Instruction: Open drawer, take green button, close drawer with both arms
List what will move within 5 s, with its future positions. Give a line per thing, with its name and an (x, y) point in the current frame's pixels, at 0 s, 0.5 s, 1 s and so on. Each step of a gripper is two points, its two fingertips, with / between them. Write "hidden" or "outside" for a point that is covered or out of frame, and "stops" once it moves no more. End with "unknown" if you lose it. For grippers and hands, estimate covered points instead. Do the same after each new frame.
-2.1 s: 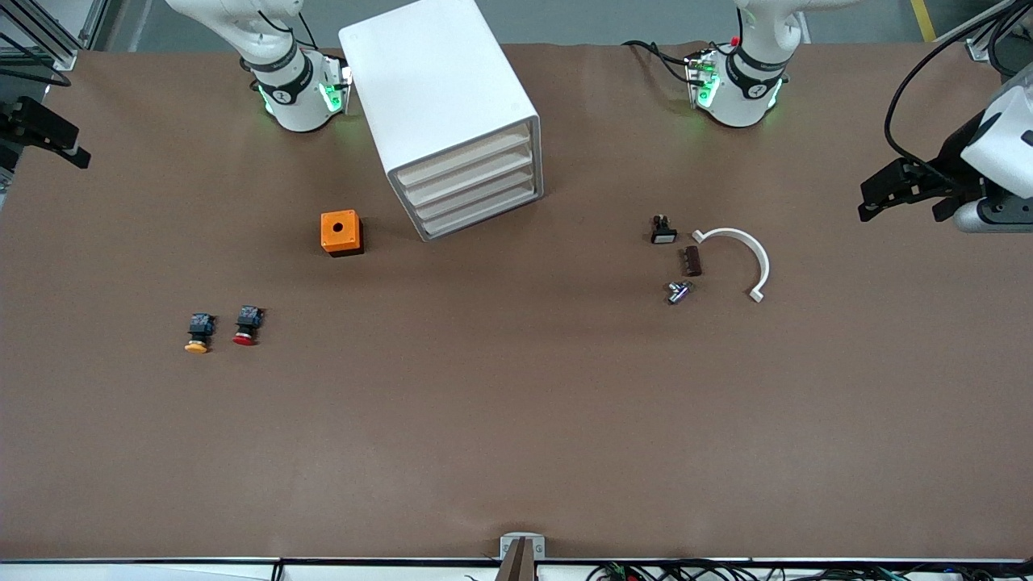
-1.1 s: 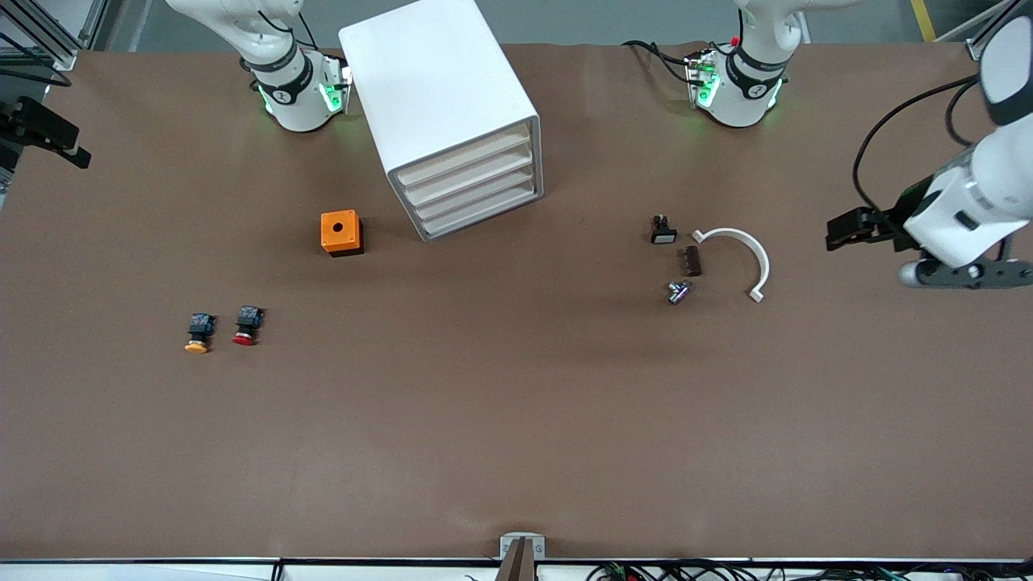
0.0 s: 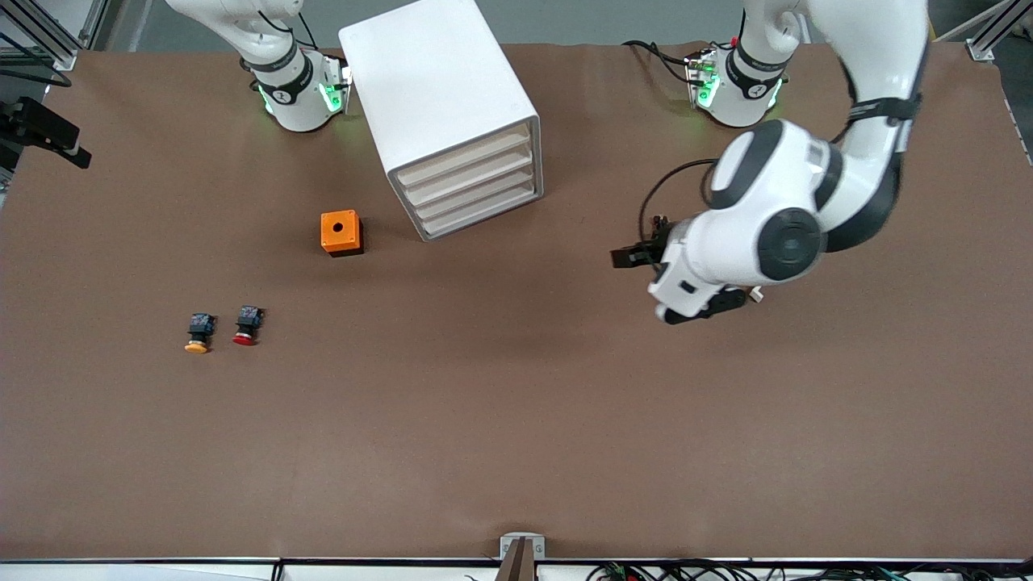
robot's left gripper: (620, 255)/(669, 243) (556, 257)/(599, 236) (527, 271)/(557, 236) (523, 273)/(535, 231) (522, 253)/(524, 216) (528, 221)/(528, 191) (522, 210)/(523, 184) (516, 195)/(516, 179) (512, 183)/(513, 168) (511, 165)/(511, 155) (512, 162)/(511, 159)
robot's right gripper: (19, 162)/(87, 163) (19, 162)/(87, 163) (18, 163)/(86, 163) (11, 162)/(79, 163) (10, 171)/(77, 174) (28, 219)/(92, 223) (45, 244)/(107, 249) (45, 236)/(104, 254) (89, 230)/(131, 265) (140, 235)/(172, 277) (220, 233)/(248, 279)

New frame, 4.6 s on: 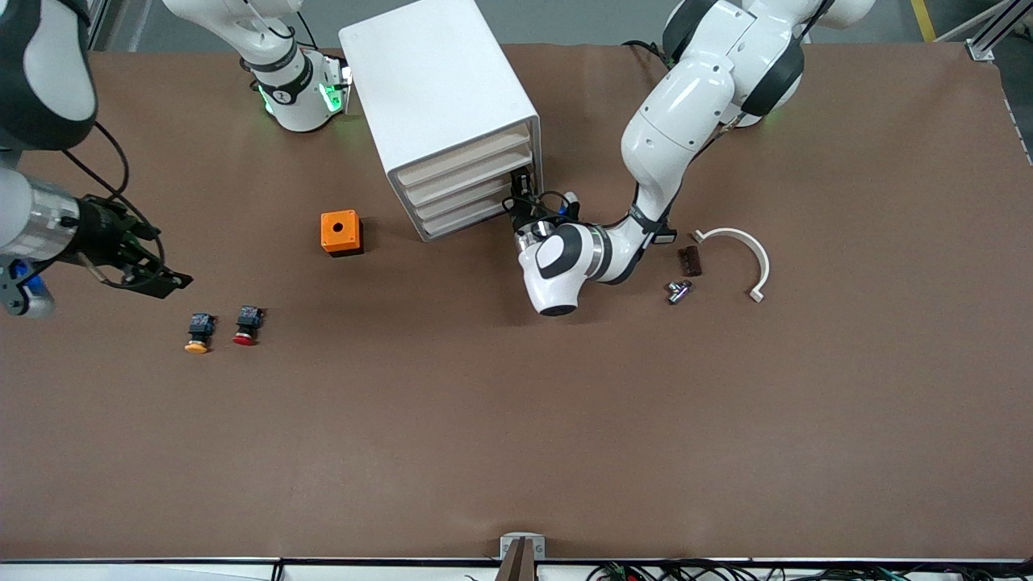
green push button: hidden hidden (476, 186) (485, 210) (490, 222) stops
white drawer: (463, 168) (463, 168) (468, 177) (478, 201) (483, 214) stops
robot's left gripper: (510, 163)/(511, 157) (512, 163)/(512, 160) (521, 181)/(521, 179) (531, 211)/(531, 209) (535, 233)/(535, 230) (536, 240)/(536, 233) (539, 265)/(538, 241) (534, 277)/(542, 244) (537, 278)/(557, 240) (577, 323)/(609, 290) (610, 364)/(645, 337)
robot's right gripper: (155, 236)/(185, 281) (236, 232)/(264, 279) (304, 237)/(327, 285) (370, 238)/(393, 282) (431, 228)/(453, 269) (454, 218)/(476, 258) (465, 213)/(487, 251) (474, 212)/(495, 250) (483, 213)/(503, 250) (490, 208)/(511, 243) (493, 205)/(514, 239)

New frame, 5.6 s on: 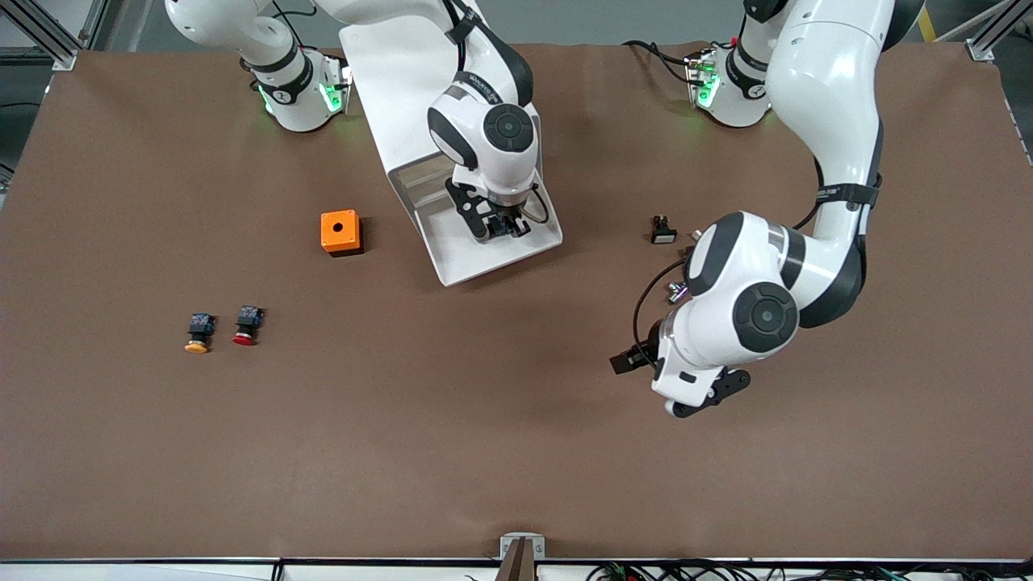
green push button: (491, 224) (494, 226) (473, 261) (392, 296) (310, 331) (304, 331) (293, 326) (286, 323) (289, 323) stops
white drawer: (486, 218) (486, 218) (486, 218) (486, 218) (486, 218) (486, 218) (483, 213) (477, 198) (471, 186) (466, 174) (463, 168)
robot's left gripper: (620, 361)/(664, 341) (601, 370)/(644, 350) (592, 363)/(634, 341) (561, 342)/(601, 320) (534, 312)/(571, 290) (506, 284)/(544, 264) (494, 269)/(532, 252) (484, 254)/(522, 239) (472, 238)/(510, 223) (468, 228)/(504, 211) (461, 223)/(494, 202)
robot's right gripper: (500, 214)/(510, 229) (499, 218)/(508, 234) (472, 252)/(487, 266) (376, 299)/(396, 307) (302, 315)/(323, 318) (296, 317)/(315, 318) (282, 314)/(301, 316) (277, 309)/(296, 310) (284, 306)/(303, 307) (285, 306)/(303, 307) (276, 304)/(310, 306)

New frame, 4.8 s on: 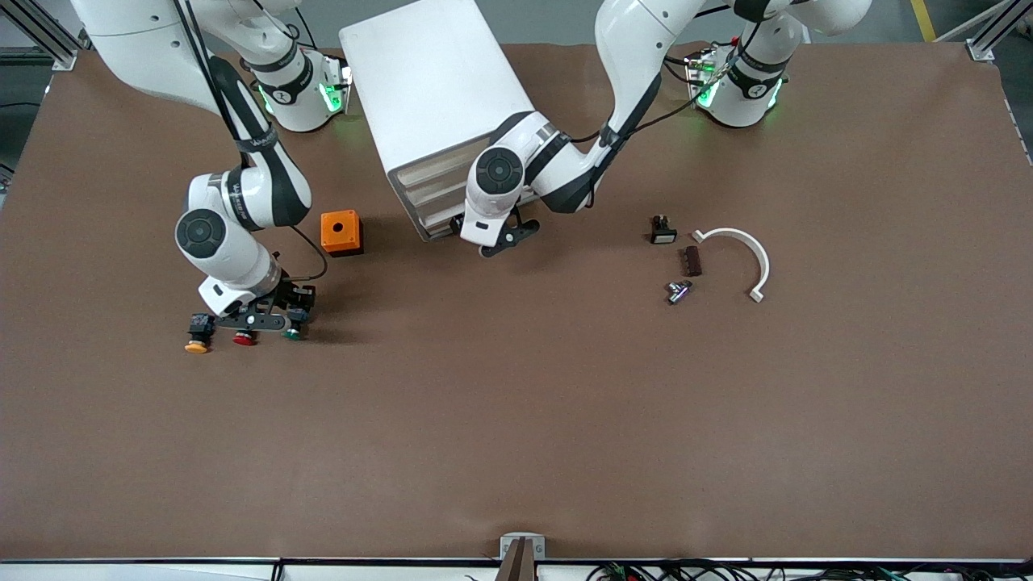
robot's left gripper: (464, 225)/(499, 207) (460, 223)/(492, 202) (460, 236)/(492, 213) (483, 252)/(518, 226) (572, 241)/(617, 219) (704, 240)/(754, 228) (750, 254)/(804, 250) (762, 274)/(816, 274) (793, 275)/(847, 277) (837, 248)/(897, 248) (857, 230)/(921, 228)
robot's right gripper: (283, 306)/(305, 307) (270, 303)/(312, 305) (235, 292)/(281, 295) (148, 258)/(203, 263) (68, 241)/(127, 246) (45, 240)/(106, 245) (18, 237)/(83, 242) outside/(64, 214) outside/(32, 190) outside/(23, 153) outside/(46, 153)

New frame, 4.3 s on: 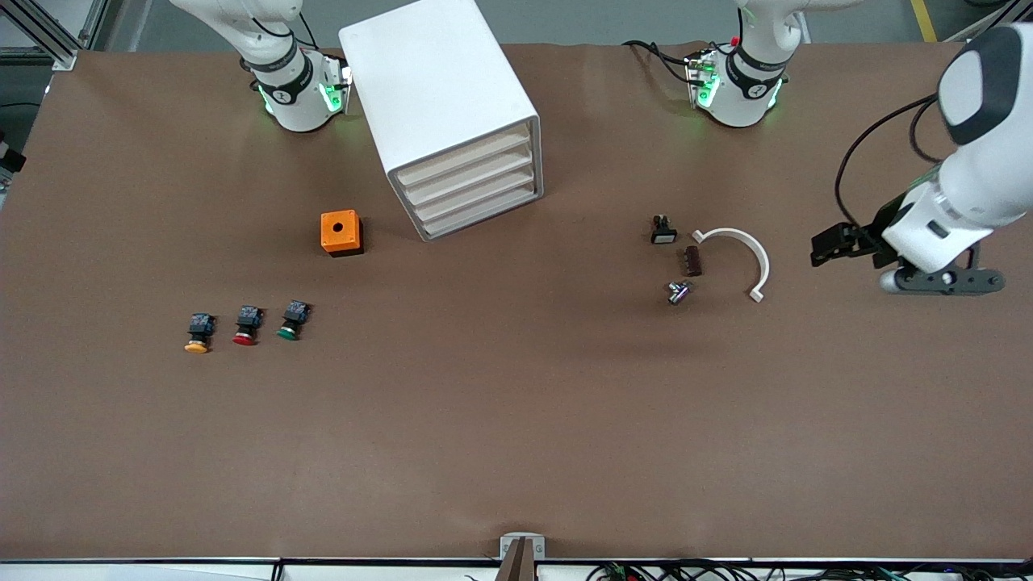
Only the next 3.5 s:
robot's left gripper: (815, 262)/(872, 263) (852, 238)/(915, 235) (858, 218)/(923, 216) (872, 217)/(938, 213) (877, 220)/(943, 217) (878, 218)/(945, 216) (876, 219)/(943, 217) (873, 209)/(942, 208)
robot's right gripper: outside/(20, 166) outside/(46, 153) outside/(48, 153) outside/(46, 152) outside/(54, 148) outside/(56, 144) outside/(50, 149) outside/(47, 149)

